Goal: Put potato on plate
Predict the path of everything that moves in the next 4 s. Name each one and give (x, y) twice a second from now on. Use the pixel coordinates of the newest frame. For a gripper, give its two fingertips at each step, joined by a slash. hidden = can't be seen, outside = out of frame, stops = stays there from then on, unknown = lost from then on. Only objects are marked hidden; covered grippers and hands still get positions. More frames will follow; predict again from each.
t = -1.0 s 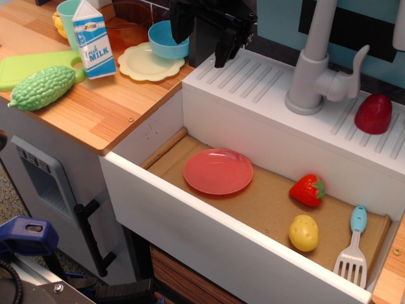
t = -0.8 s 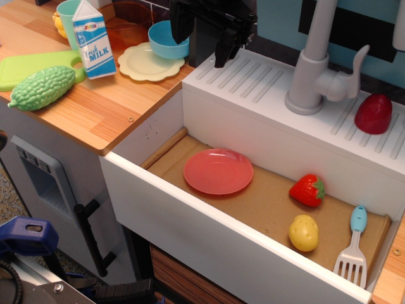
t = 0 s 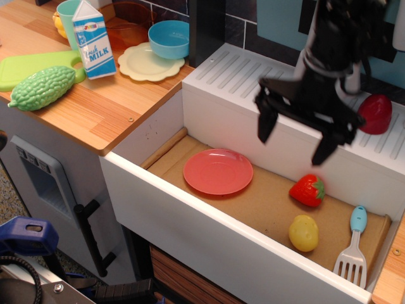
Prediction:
yellow potato: (304, 233) (304, 233) (304, 233) (304, 233) (296, 231) (245, 191) (228, 152) (219, 139) (202, 150)
black robot gripper: (263, 142)/(315, 165) (282, 159)/(330, 180) (301, 217)/(346, 240) (280, 233)/(324, 255) (277, 233)/(312, 248) (226, 193)/(259, 210) (209, 155)/(240, 174) (205, 142)/(232, 161) (196, 132)/(228, 156)

